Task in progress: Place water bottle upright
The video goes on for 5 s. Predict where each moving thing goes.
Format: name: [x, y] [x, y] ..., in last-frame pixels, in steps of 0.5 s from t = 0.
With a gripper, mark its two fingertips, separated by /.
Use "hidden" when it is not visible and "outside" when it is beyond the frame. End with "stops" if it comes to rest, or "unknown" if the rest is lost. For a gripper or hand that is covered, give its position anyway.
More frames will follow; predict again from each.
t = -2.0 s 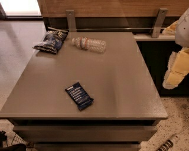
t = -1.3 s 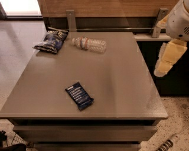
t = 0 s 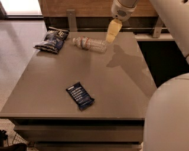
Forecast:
clear plastic water bottle: [90, 45] [90, 45] [90, 45] [90, 45] [90, 45] [90, 45] [90, 45] [90, 45] [90, 45] [89, 44] [90, 41]
robot gripper with yellow fingers: [108, 44]/[107, 35] [102, 43]/[102, 35] [92, 46]/[93, 37] [85, 48]/[87, 38] [83, 48]/[87, 38] [82, 49]/[87, 38] [81, 50]/[86, 39] [80, 52]/[85, 41] [83, 52]/[86, 43] [83, 50]/[85, 43] [84, 46]/[87, 40]

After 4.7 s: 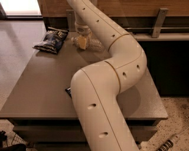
clear plastic water bottle: [89, 44] [91, 39] [93, 35] [95, 31] [96, 30] [97, 28] [96, 28] [94, 28] [94, 31] [94, 33] [94, 34]
robot gripper with yellow fingers: [83, 49]/[85, 43] [85, 45]/[87, 39] [87, 41]/[89, 35] [89, 37]/[91, 32] [89, 35]/[91, 29] [90, 32]/[92, 26] [88, 31]/[91, 25] [86, 31]/[89, 25] [87, 32]/[90, 26] [87, 34]/[90, 28] [88, 35]/[91, 29]

